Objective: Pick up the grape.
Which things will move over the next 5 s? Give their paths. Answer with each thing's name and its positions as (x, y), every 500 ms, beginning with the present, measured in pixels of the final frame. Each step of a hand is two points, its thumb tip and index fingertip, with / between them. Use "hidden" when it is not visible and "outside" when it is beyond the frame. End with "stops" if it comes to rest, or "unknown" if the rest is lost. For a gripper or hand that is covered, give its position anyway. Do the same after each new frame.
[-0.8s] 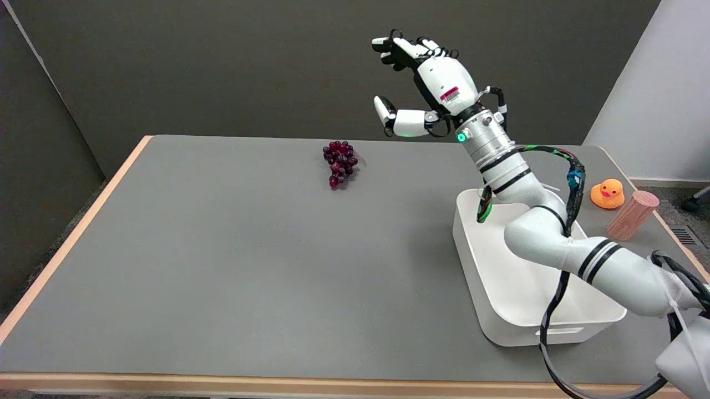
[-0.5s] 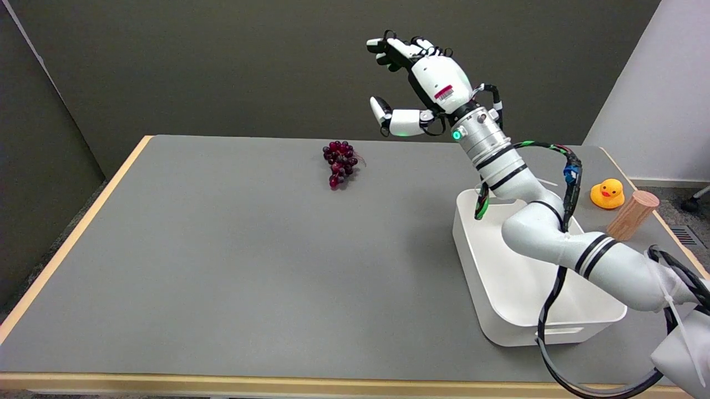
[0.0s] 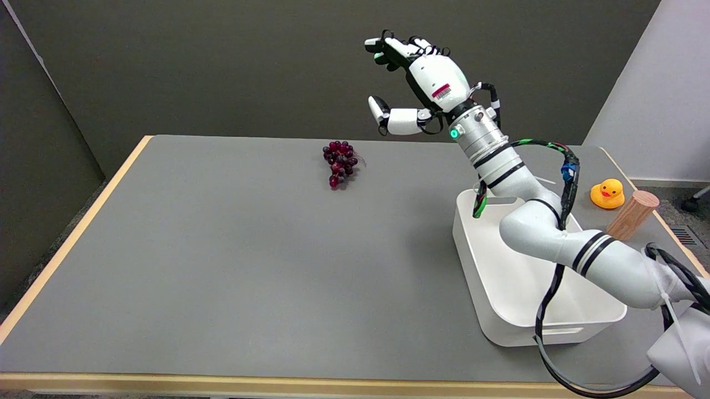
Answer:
white five-fingered robot hand: (369, 98)/(365, 43) (369, 102)/(366, 47) (324, 132)/(316, 72) (280, 163)/(266, 98) (283, 170)/(282, 109) (291, 163)/(300, 111) (299, 160)/(310, 116) (311, 165)/(321, 127) (322, 173)/(331, 138) (333, 182)/(339, 149) (342, 190)/(344, 161)

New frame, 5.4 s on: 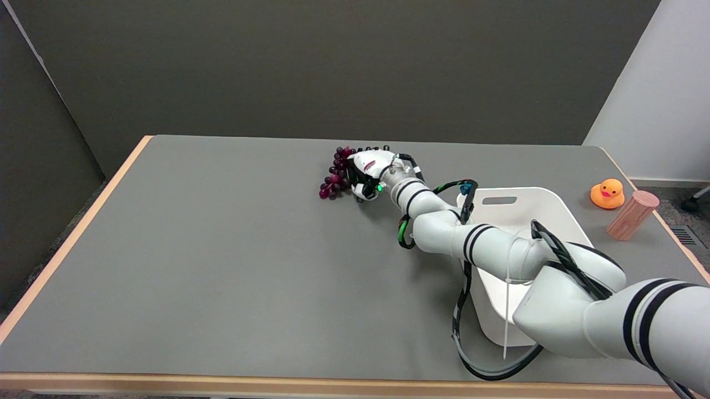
bunch of dark purple grapes: (342, 171) (342, 171) (342, 171) (342, 171) (342, 171) (342, 171) (345, 171) (353, 171) (359, 172) (364, 170) (372, 164)
white five-fingered robot hand: (354, 190)/(348, 173) (353, 182)/(348, 169) (356, 158)/(351, 148) (348, 156)/(344, 131) (331, 174)/(327, 125) (329, 187)/(324, 143) (335, 195)/(329, 160) (340, 195)/(336, 177) (342, 193)/(340, 184) (346, 187)/(344, 179) (353, 173)/(351, 165)

